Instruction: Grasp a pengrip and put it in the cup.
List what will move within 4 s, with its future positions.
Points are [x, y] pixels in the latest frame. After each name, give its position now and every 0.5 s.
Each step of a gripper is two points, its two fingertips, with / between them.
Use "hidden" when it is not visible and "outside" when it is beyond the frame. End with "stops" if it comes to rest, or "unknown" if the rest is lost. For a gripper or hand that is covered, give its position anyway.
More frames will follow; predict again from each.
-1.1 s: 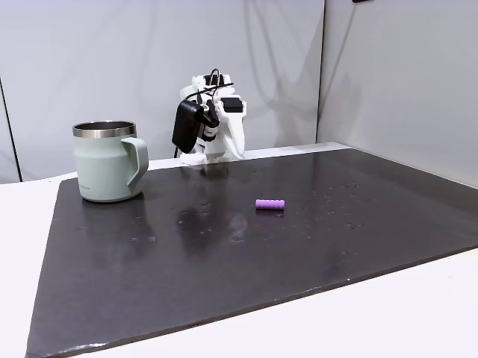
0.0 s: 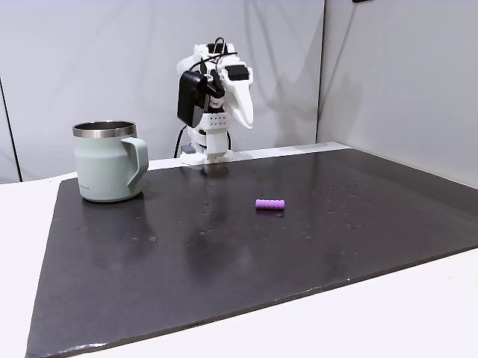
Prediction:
purple pen grip: [270, 204] [270, 204] [270, 204] [270, 204] [270, 204] [266, 199] [245, 156] [197, 99] [144, 76]
white robot gripper: [250, 127]/[248, 128] [267, 118]/[263, 118] [280, 145]/[275, 146] [273, 192]/[269, 185] [269, 206]/[267, 199] [264, 203]/[264, 199] [242, 159]/[243, 158] [194, 101]/[196, 101] [140, 77]/[143, 77]

